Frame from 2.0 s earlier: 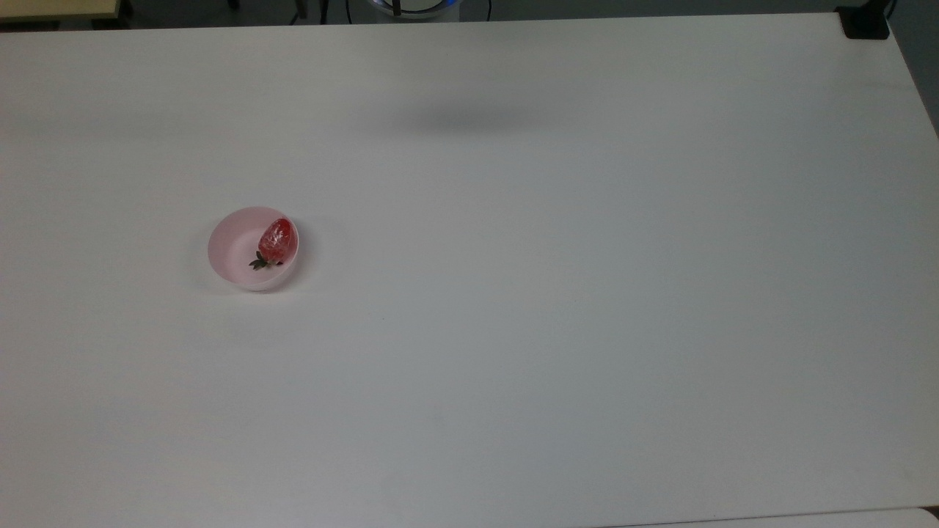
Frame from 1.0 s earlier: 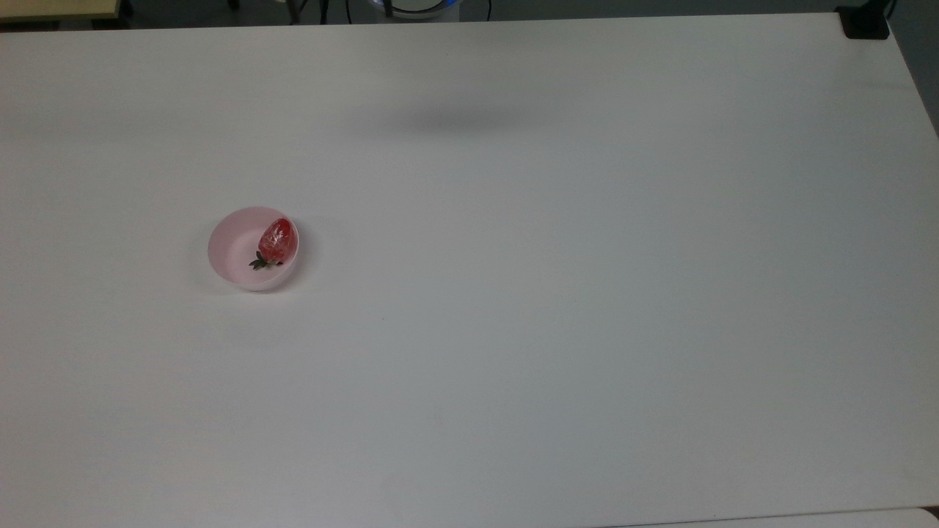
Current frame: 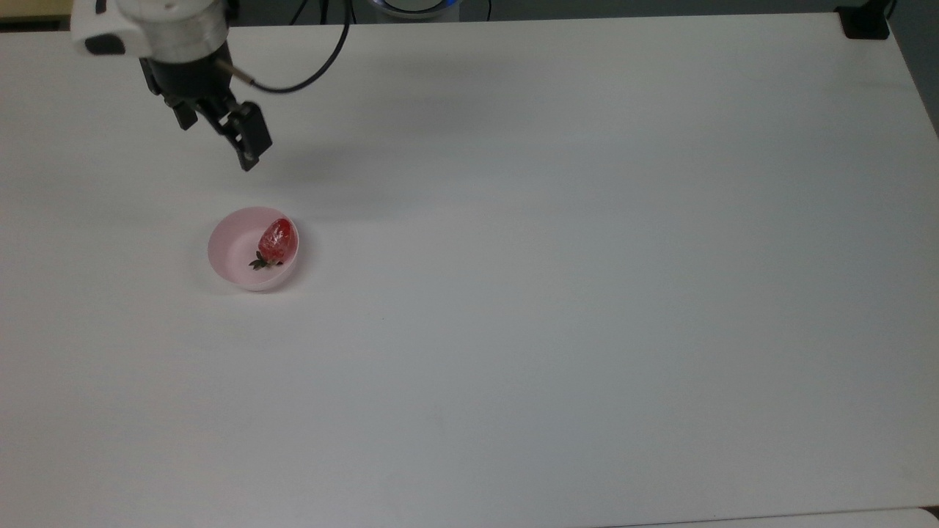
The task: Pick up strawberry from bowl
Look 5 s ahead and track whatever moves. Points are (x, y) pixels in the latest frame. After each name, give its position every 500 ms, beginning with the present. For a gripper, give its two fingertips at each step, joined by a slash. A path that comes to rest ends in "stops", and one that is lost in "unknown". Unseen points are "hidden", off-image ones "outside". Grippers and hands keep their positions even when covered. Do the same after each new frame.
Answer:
red strawberry: (276, 243) (276, 243) (276, 243) (276, 243) (273, 242) (263, 246) (254, 255) (254, 258) (241, 275) (236, 272) (234, 270)
pink bowl: (254, 249) (254, 249) (254, 249) (254, 249) (250, 248) (243, 253) (236, 257) stops
gripper: (192, 128)/(248, 164) (217, 162)/(248, 207) (238, 203)/(252, 231) (251, 211)/(268, 243) (259, 213)/(283, 252) (257, 224)/(277, 257) (260, 233)/(273, 253) (253, 233)/(266, 251) (257, 216)/(271, 232) (213, 227)/(238, 251) (199, 235)/(222, 257)

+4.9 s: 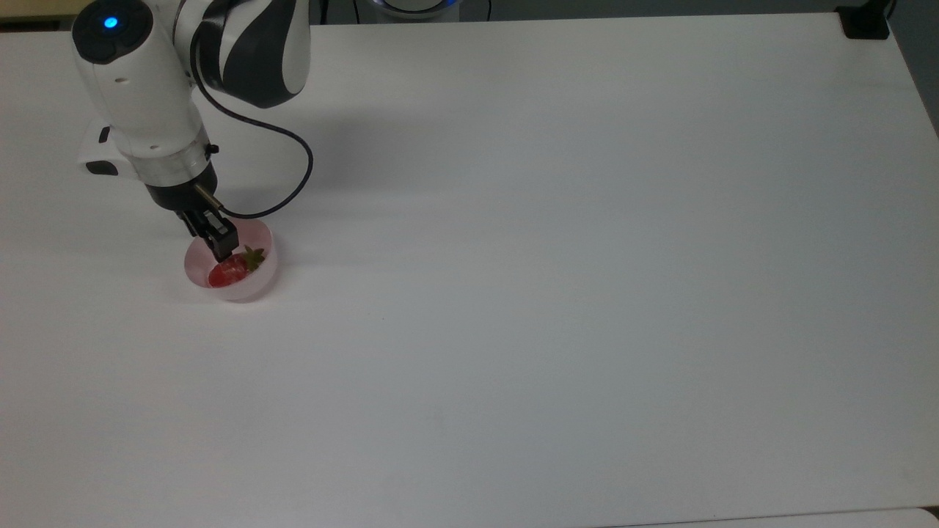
red strawberry: (233, 270) (235, 272) (244, 275) (256, 281) (257, 282) (257, 282) (253, 278) (250, 276) (244, 272) (262, 211) (184, 176)
pink bowl: (230, 260) (233, 261) (244, 264) (260, 269) stops
gripper: (202, 233)/(226, 256) (197, 239)/(219, 261) (204, 243)/(227, 266) (221, 249)/(243, 272) (235, 253)/(257, 275) (242, 255)/(264, 277) (247, 256)/(271, 279) (254, 262)/(271, 279) (249, 259)/(266, 276) (262, 198)/(283, 212) (181, 147)/(207, 148)

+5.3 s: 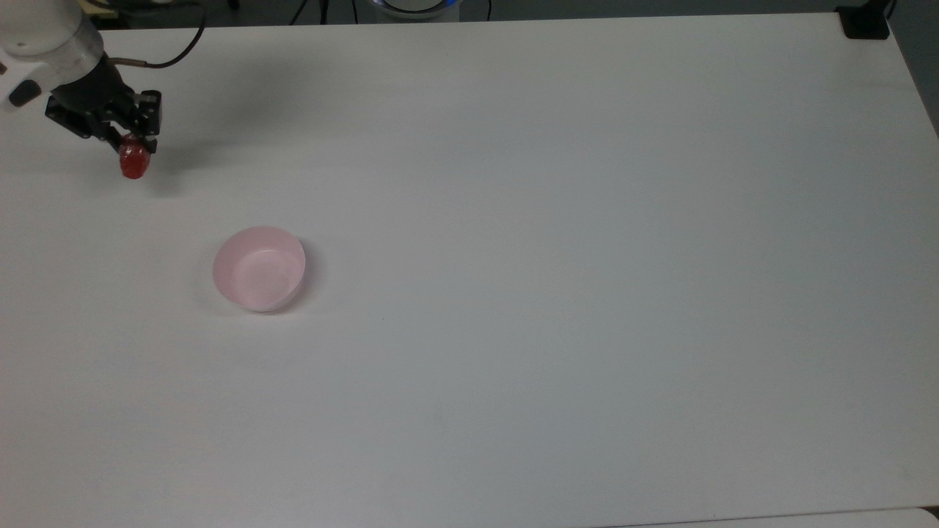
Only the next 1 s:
red strawberry: (134, 155) (142, 175) (144, 177)
gripper: (127, 151)/(154, 150) (132, 176)/(163, 174) (96, 137)/(161, 135)

